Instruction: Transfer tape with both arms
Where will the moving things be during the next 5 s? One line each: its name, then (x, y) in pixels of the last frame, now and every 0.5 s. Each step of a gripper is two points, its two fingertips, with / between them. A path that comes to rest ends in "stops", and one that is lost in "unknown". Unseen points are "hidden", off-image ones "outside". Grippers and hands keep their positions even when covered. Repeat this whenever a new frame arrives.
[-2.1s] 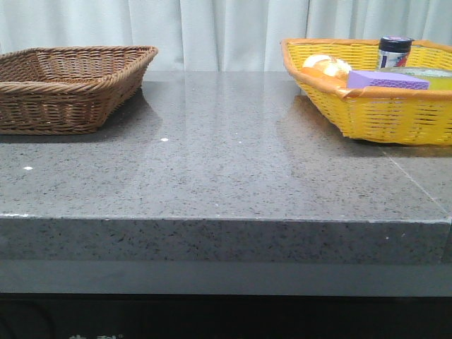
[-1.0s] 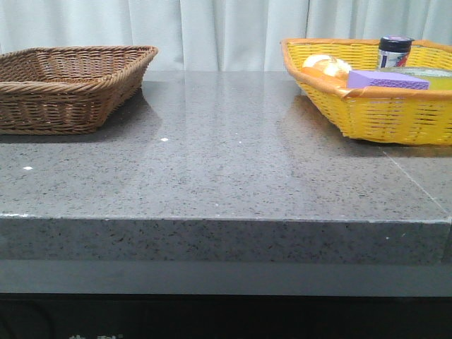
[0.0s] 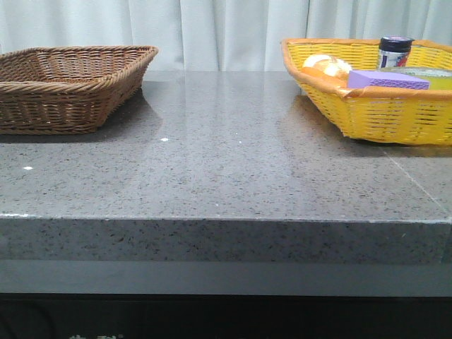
yellow tape roll: (426, 90) (426, 90) (426, 90) (426, 90) (426, 90) (424, 83) (420, 67) (389, 35) (297, 55) (204, 75) (211, 103)
robot's right gripper: outside outside outside outside outside (428, 85)/outside (440, 88)/outside (415, 30)/(430, 33) (279, 11)/(294, 13) (227, 76)/(241, 74) (220, 102)/(249, 97)

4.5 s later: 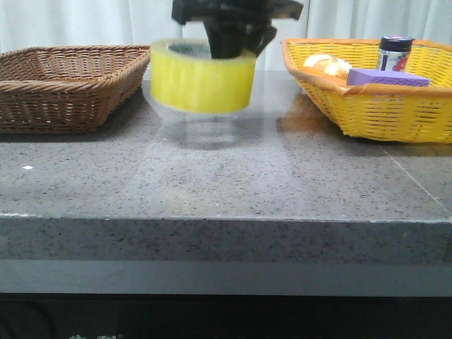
yellow tape roll: (203, 76) (211, 103) (216, 119) stops
robot's left gripper: outside outside outside outside outside outside outside (170, 21)/(203, 29) (224, 82)/(255, 91) (230, 124)/(258, 136) (237, 127)/(249, 132)
robot's right gripper: (227, 77)/(241, 76) (220, 102)/(249, 97) (219, 9)/(256, 9) outside outside outside stops

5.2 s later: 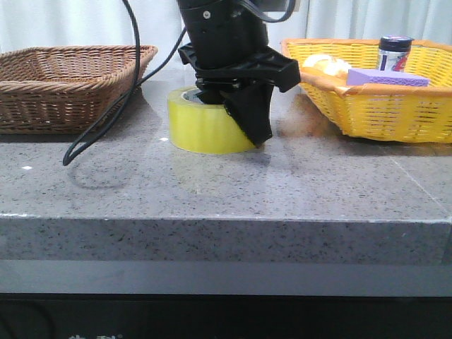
yellow tape roll: (218, 119) (220, 39) (153, 4) (69, 9) (46, 32) (51, 53) (55, 75) (56, 79) stops
robot's left gripper: (235, 126)/(246, 131) (239, 45)/(251, 49) outside outside (70, 46)/(81, 49) (70, 73)/(82, 76) (62, 65)/(92, 72) outside outside outside outside

